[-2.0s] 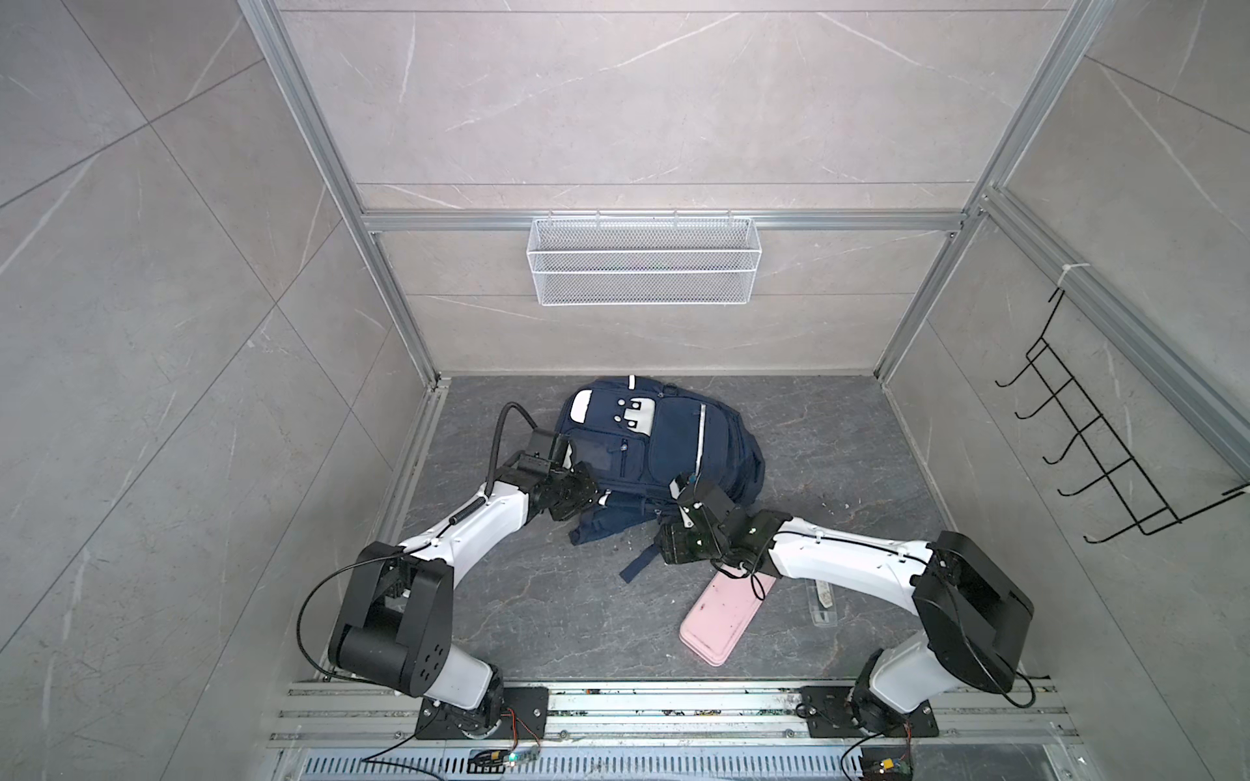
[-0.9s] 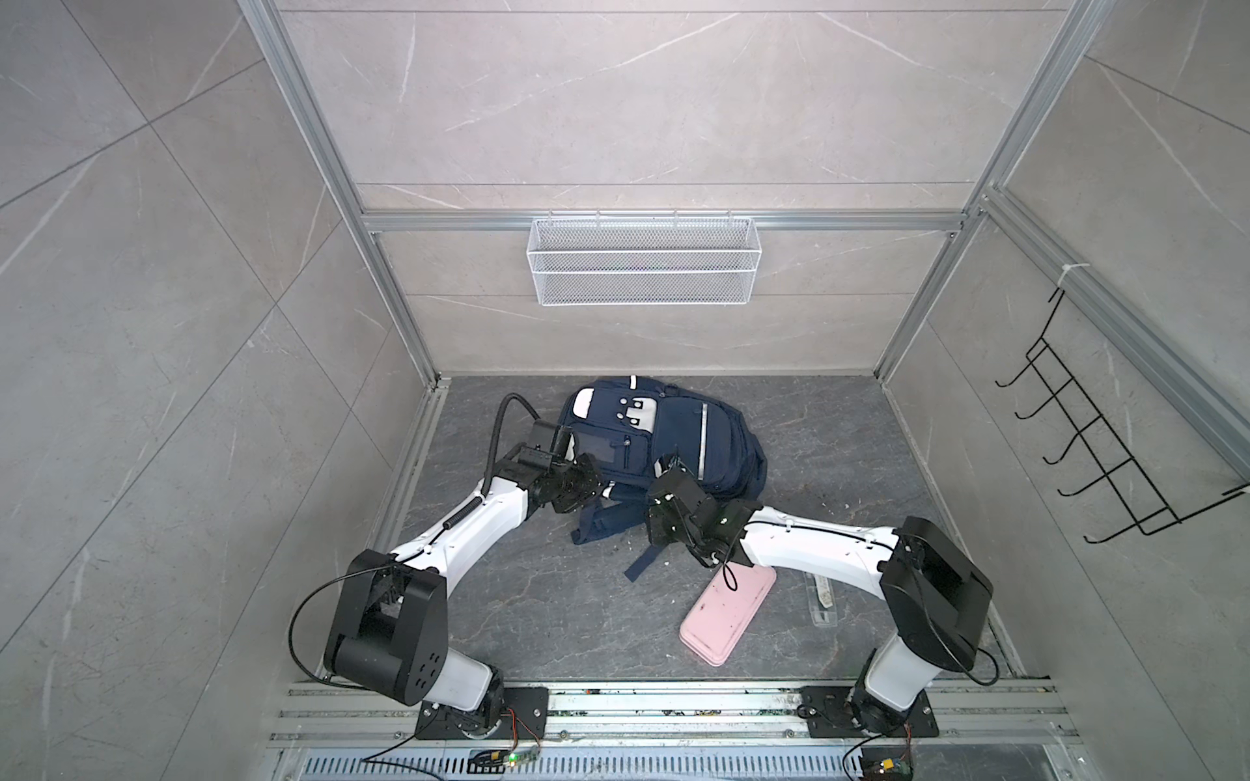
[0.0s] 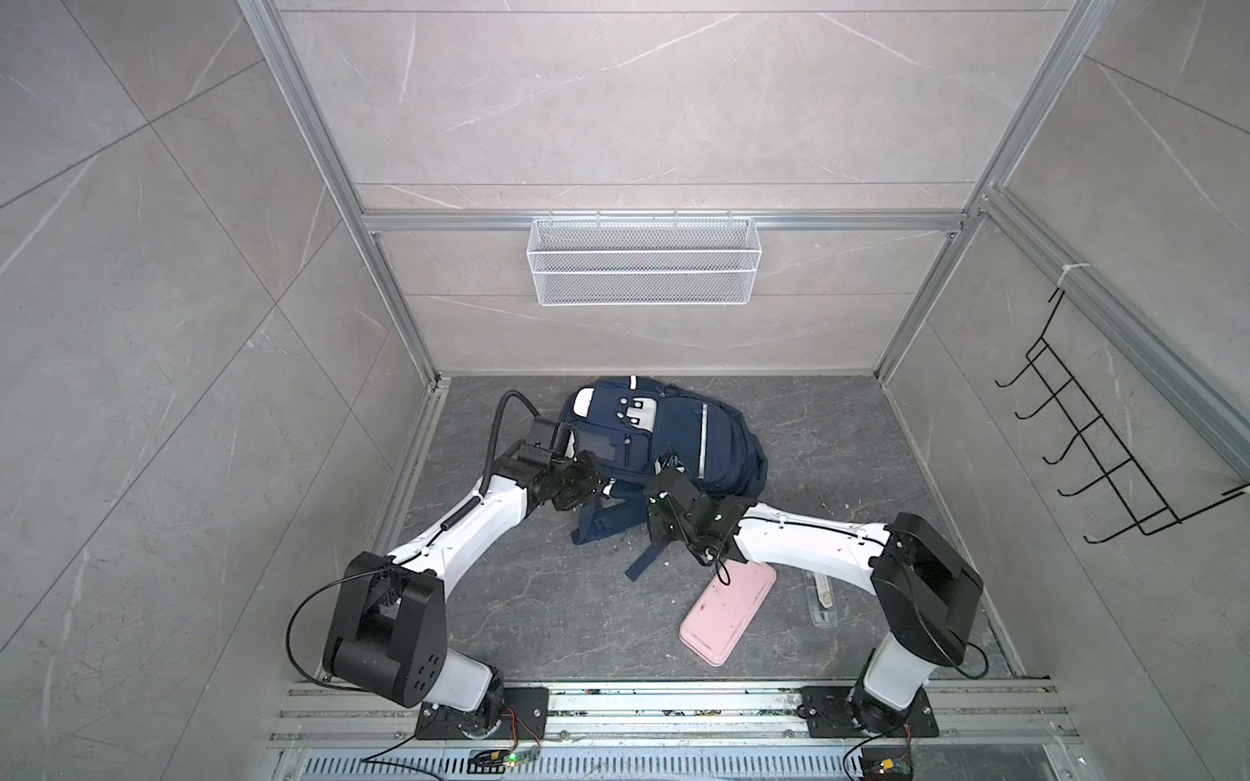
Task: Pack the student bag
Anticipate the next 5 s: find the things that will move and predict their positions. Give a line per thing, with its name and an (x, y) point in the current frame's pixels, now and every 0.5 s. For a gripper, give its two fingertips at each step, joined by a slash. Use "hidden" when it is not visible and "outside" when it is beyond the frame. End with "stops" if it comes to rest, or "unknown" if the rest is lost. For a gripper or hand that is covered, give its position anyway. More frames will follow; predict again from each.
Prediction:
robot's left gripper: (605, 483)/(605, 483) (604, 482)/(604, 481) (598, 482)/(598, 482) (583, 483)/(584, 483) (581, 486)/(581, 486) (566, 486)/(567, 486) (557, 488)/(557, 487) (557, 475)/(564, 468) (570, 506)/(589, 493) (589, 530)/(609, 517) (610, 520)/(617, 515)
robot's right gripper: (656, 513)/(663, 512) (660, 515)/(663, 515) (657, 521)/(660, 521) (656, 529)/(658, 528) (655, 533)/(657, 532) (659, 536)/(661, 535) (683, 538)/(684, 537) (666, 540)/(668, 540) (661, 542)/(663, 541) stops

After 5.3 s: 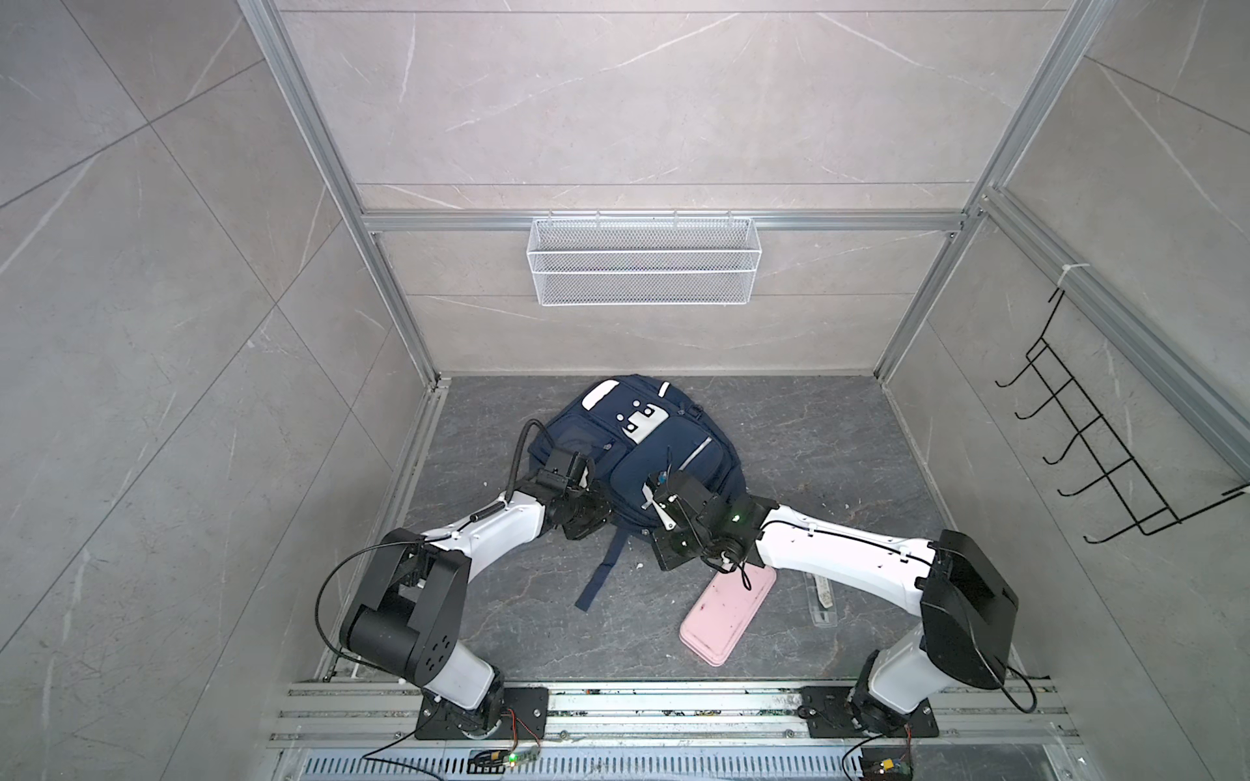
navy blue backpack: (637, 455) (631, 457) (633, 455) (664, 455) stops
robot's left gripper: (611, 515)/(612, 515) (585, 506)/(585, 505) (589, 499)/(589, 499) (592, 472)/(599, 466) (600, 491)/(618, 481) (622, 515)/(641, 507) (632, 518)/(636, 517) (590, 498)/(590, 497) (582, 495)/(582, 495) (578, 498)/(598, 484) (610, 535)/(636, 520)
robot's right gripper: (657, 545)/(658, 544) (706, 525)/(708, 525) (704, 527)/(706, 526) (683, 543)/(684, 543) (677, 538)/(678, 538) (675, 536)/(677, 536) (674, 537)/(676, 536) (687, 533)/(689, 532) (700, 528)/(701, 527) (685, 532)/(687, 532) (680, 530)/(682, 529)

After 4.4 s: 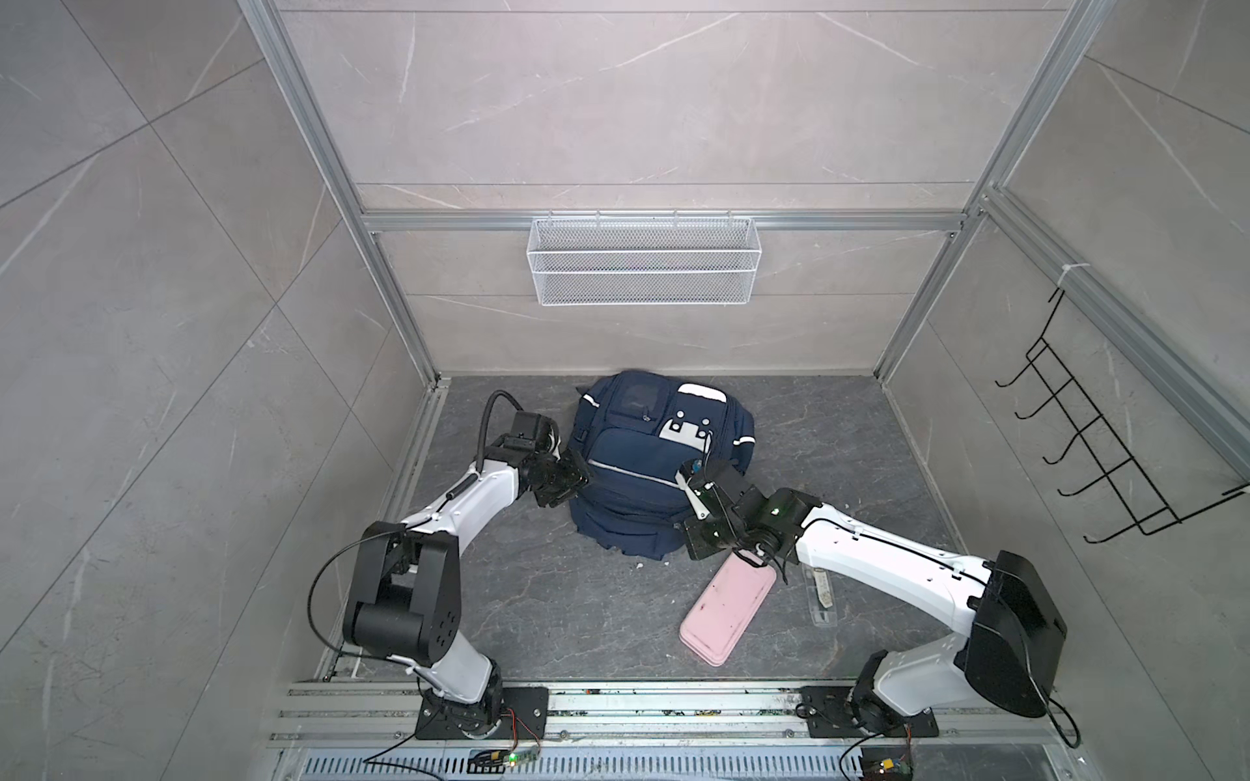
navy blue backpack: (656, 459) (656, 459) (657, 459) (658, 459) (650, 451) (649, 452) (647, 453) (646, 453) (645, 454) (641, 457) (630, 460)
robot's left gripper: (578, 491)/(597, 478) (603, 531)/(628, 516) (622, 524)/(646, 509) (631, 522)/(635, 520) (599, 502)/(600, 501) (588, 506)/(589, 506) (591, 506)/(592, 506) (594, 505)/(594, 505) (593, 505)/(594, 505) (577, 505)/(578, 504) (565, 503)/(565, 502)
robot's right gripper: (686, 533)/(688, 533) (682, 530)/(683, 529) (677, 534)/(678, 534) (674, 537)/(675, 536) (698, 527)/(700, 526) (674, 538)/(691, 532) (628, 554)/(649, 544) (622, 538)/(640, 531) (627, 533)/(633, 531) (650, 537)/(652, 536) (685, 525)/(687, 525)

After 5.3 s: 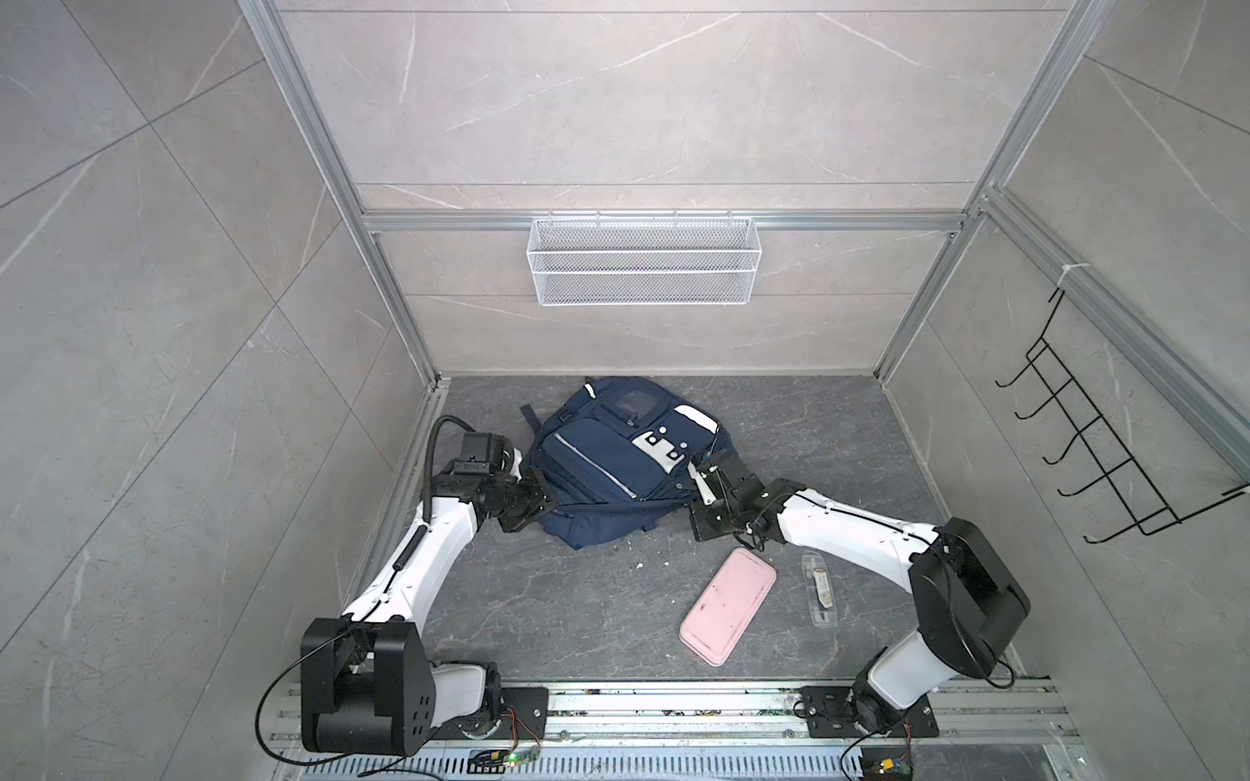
robot's left gripper: (554, 501)/(554, 501) (545, 501)/(546, 501) (575, 519)/(575, 518) (584, 538)/(585, 538) (580, 545)/(586, 541) (581, 500)/(595, 493) (597, 513)/(615, 501) (602, 515)/(619, 502) (599, 525)/(617, 513) (614, 508)/(615, 508) (621, 478)/(622, 477)
robot's right gripper: (696, 520)/(698, 519) (720, 511)/(722, 511) (714, 513)/(726, 512) (694, 491)/(717, 488) (681, 485)/(703, 483) (684, 490)/(706, 488) (696, 486)/(720, 483) (702, 488)/(726, 485) (703, 491)/(726, 488) (705, 494)/(727, 492) (695, 490)/(719, 488)

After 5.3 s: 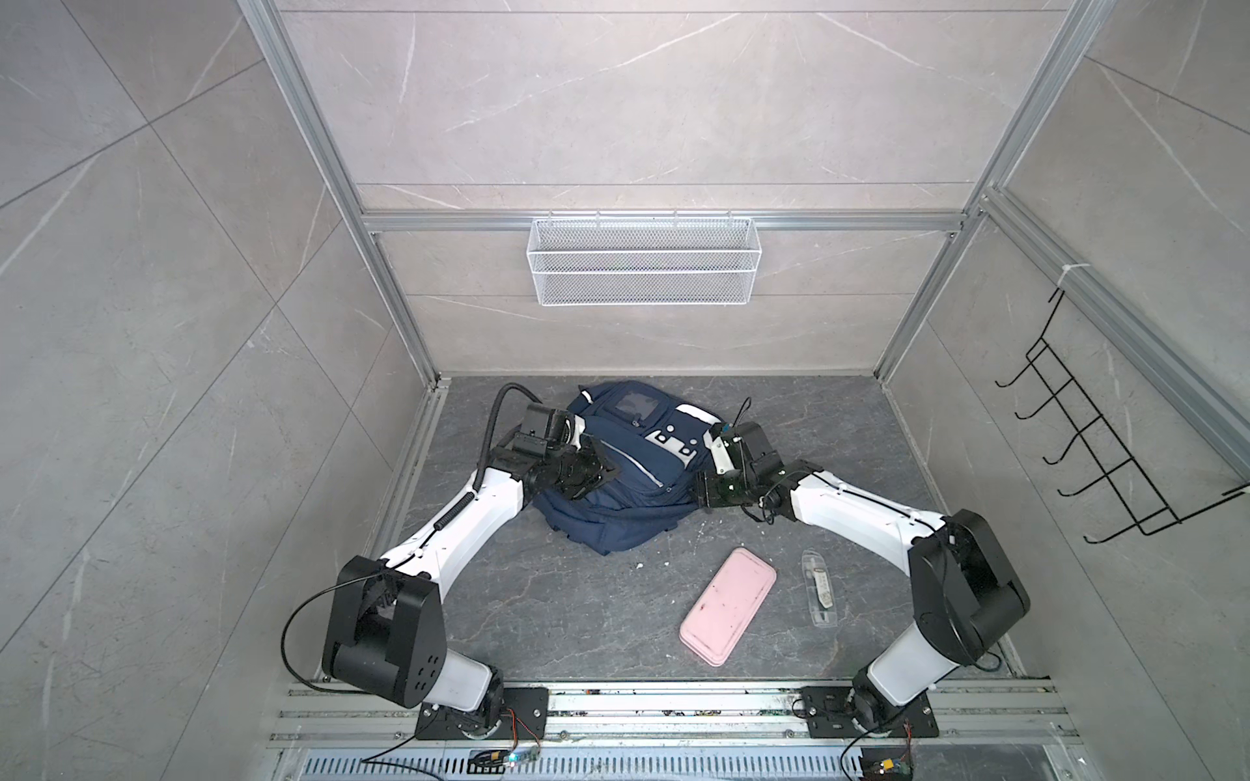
robot's right gripper: (688, 490)/(711, 488) (681, 488)/(703, 489) (678, 499)/(694, 500) (685, 505)/(691, 505) (688, 502)/(691, 502) (678, 505)/(679, 506) (667, 518)/(670, 521) (687, 489)/(703, 491) (668, 511)/(688, 508) (661, 513)/(681, 509) (665, 517)/(675, 513)

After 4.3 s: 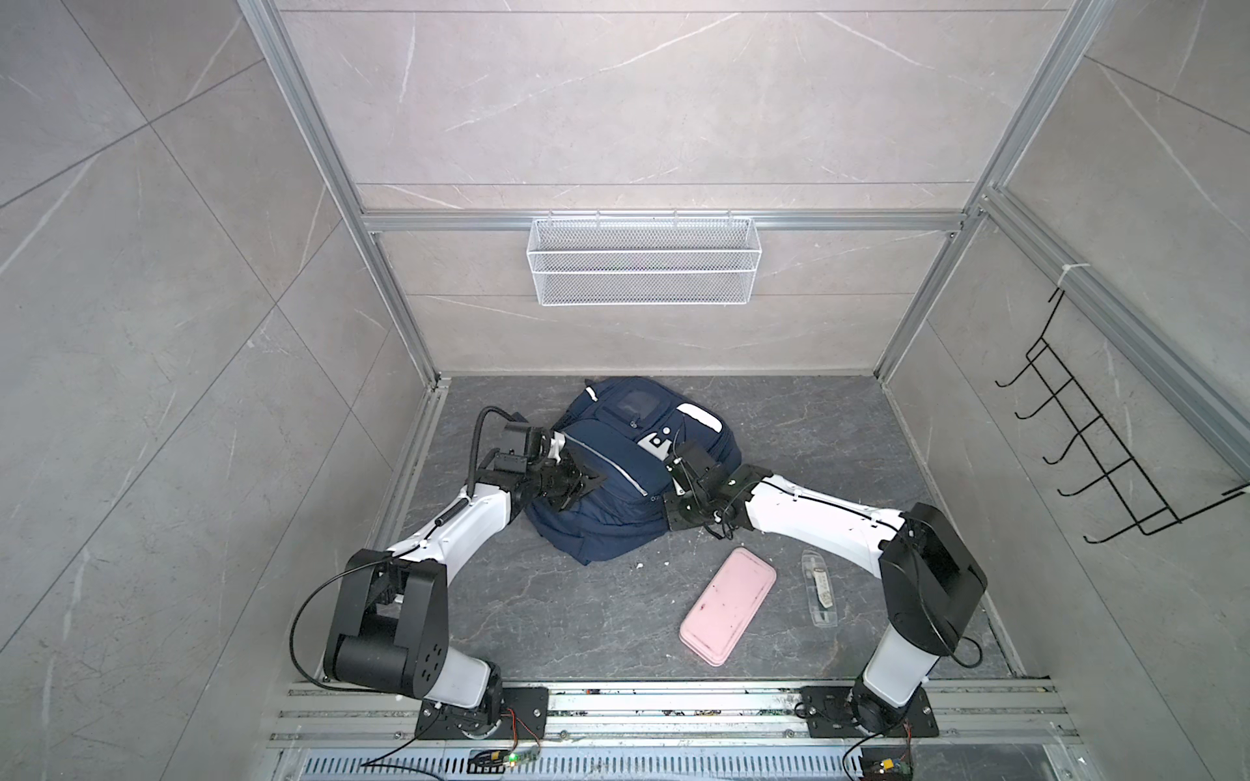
navy blue backpack: (623, 467) (624, 467) (625, 467) (630, 466) (643, 465) (630, 475) (617, 472) (655, 459) (670, 455) (680, 459) (684, 459)
robot's left gripper: (605, 478)/(605, 478) (605, 478)/(605, 478) (605, 478)/(605, 477) (607, 472)/(608, 472) (629, 468)/(630, 467) (613, 491)/(613, 490) (610, 505)/(610, 504) (661, 481)/(661, 480) (635, 482)/(646, 473) (623, 465)/(636, 457) (614, 468)/(629, 462)
robot's right gripper: (663, 514)/(683, 510) (662, 517)/(678, 513) (674, 516)/(677, 515) (668, 516)/(671, 515) (631, 522)/(634, 521) (629, 515)/(632, 514) (632, 517)/(634, 516) (659, 514)/(662, 513) (686, 508)/(689, 508) (713, 513)/(716, 513) (717, 512)/(720, 512)

